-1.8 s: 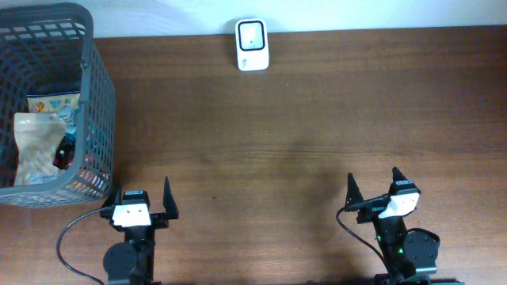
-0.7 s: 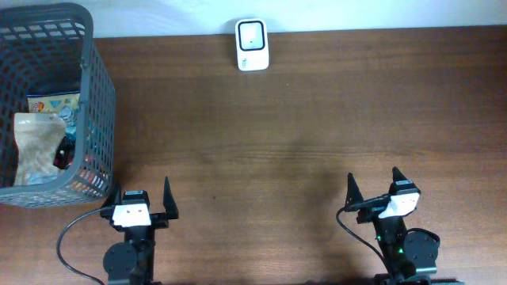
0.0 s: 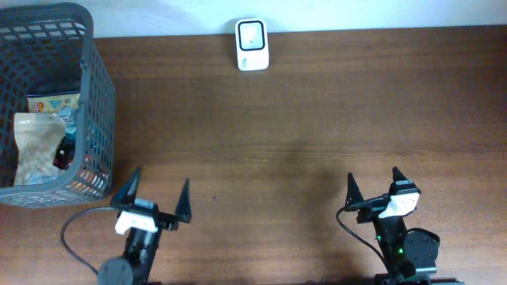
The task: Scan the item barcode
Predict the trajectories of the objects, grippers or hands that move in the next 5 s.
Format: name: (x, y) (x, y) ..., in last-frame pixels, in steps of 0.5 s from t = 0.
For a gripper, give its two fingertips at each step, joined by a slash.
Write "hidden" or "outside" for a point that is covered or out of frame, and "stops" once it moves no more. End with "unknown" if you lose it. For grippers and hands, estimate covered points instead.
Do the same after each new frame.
blue mouthwash bottle: (70, 123) (70, 123) (70, 123) (70, 123) (70, 123) (70, 123) (70, 123) (64, 106) (63, 39) (146, 39) (282, 101)
left gripper: (140, 166)/(188, 178) (124, 106)/(184, 131) outside outside (70, 81)/(67, 103) (71, 95)/(67, 116) (73, 107)/(67, 126) (61, 91)/(54, 106) (51, 32)/(46, 43) (139, 36)/(132, 42) (290, 97)/(276, 95)

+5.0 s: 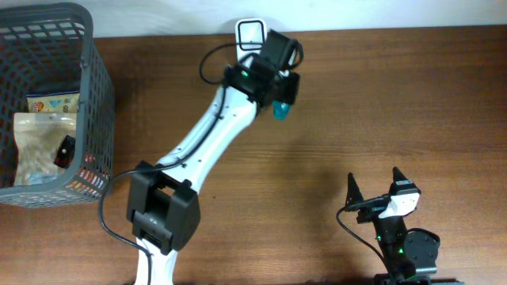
blue mouthwash bottle: (282, 101) (289, 103) (296, 104) (301, 105) stops
small black and red packet: (65, 152) hidden hidden hidden hidden (65, 152) (65, 152) (66, 135) (110, 59) (230, 86) (266, 93)
left gripper: (290, 97)/(276, 95) (244, 62)/(237, 71) (199, 28)/(198, 47) (153, 13)/(156, 40) (109, 78)/(104, 100) (73, 133)/(61, 150) (71, 142)/(61, 155) (70, 127)/(62, 137) (111, 45)/(106, 56) (234, 79)/(227, 83) (265, 91)/(259, 102)

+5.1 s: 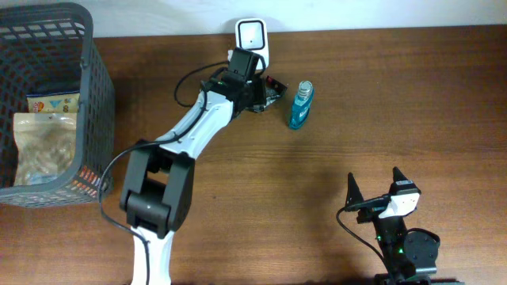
blue mouthwash bottle: (301, 105) (301, 105) (301, 105) (302, 107) (309, 114) (299, 107) (295, 100) stops
small black and red packet: (268, 93) hidden hidden hidden hidden (261, 95) (257, 102) stops
beige pouch: (44, 149) (44, 149) (44, 149) (44, 149) (44, 149) (44, 149) (44, 149) (44, 149) (45, 126) (45, 88) (46, 49)
small orange and white pack: (88, 181) (88, 181) (88, 181) (88, 181) (88, 181) (88, 181) (88, 181) (88, 181) (89, 179) (91, 174) (93, 170)
left gripper: (265, 91)/(261, 105) (310, 97)/(297, 116) (315, 96)/(300, 111) (317, 95)/(303, 112) (326, 96)/(303, 116) (231, 38)/(216, 74) (102, 16)/(108, 56) (79, 80)/(70, 100) (66, 93)/(54, 106) (56, 71)/(50, 85) (45, 49)/(46, 64)

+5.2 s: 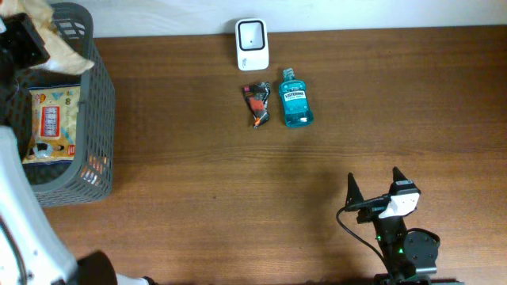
beige pouch: (46, 36) (116, 60) (184, 92) (229, 112) stops
yellow snack bag: (52, 125) (52, 125) (52, 125) (52, 125) (52, 125) (52, 125) (72, 103) (134, 66) (216, 138) (236, 160) (236, 160)
left gripper: (41, 41)/(44, 57) (85, 24)/(89, 46) (131, 10)/(136, 37) (141, 23)/(142, 51) (77, 91)/(68, 109) (70, 108)/(60, 117) (83, 90)/(78, 103) (129, 72)/(128, 90) (230, 109)/(225, 123) (118, 52)/(120, 81) (69, 79)/(66, 107)

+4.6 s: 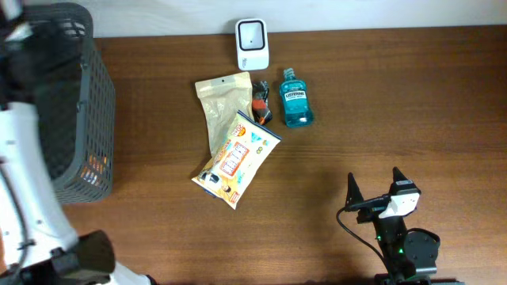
small orange and white pack: (93, 169) (93, 169) (82, 151) (49, 109) (122, 100) (262, 119) (280, 131) stops
left gripper: (67, 28)/(73, 62) (69, 97)/(64, 124) (73, 139)/(64, 155) (43, 102)/(35, 116) (122, 90)/(112, 100) (271, 108)/(256, 115) (273, 101)/(253, 119) (178, 60)/(181, 95) (136, 73)/(140, 107) (123, 75)/(131, 113) (109, 77)/(121, 119)

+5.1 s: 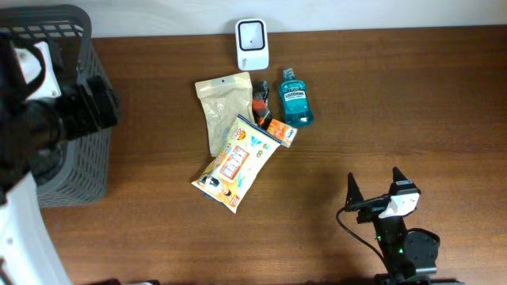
left gripper: (106, 78)/(119, 120) (151, 92)/(158, 131) (191, 105)/(193, 140) (196, 103)/(197, 136) stops
right gripper: (350, 173)/(395, 167) (353, 167)/(400, 152) (349, 154)/(393, 130) (309, 101)/(309, 70) (286, 95)/(284, 67) (286, 96)/(284, 68) (288, 101)/(285, 73) (289, 105)/(287, 78) (290, 107)/(288, 80) (292, 98)/(320, 66) (288, 82)/(335, 45)

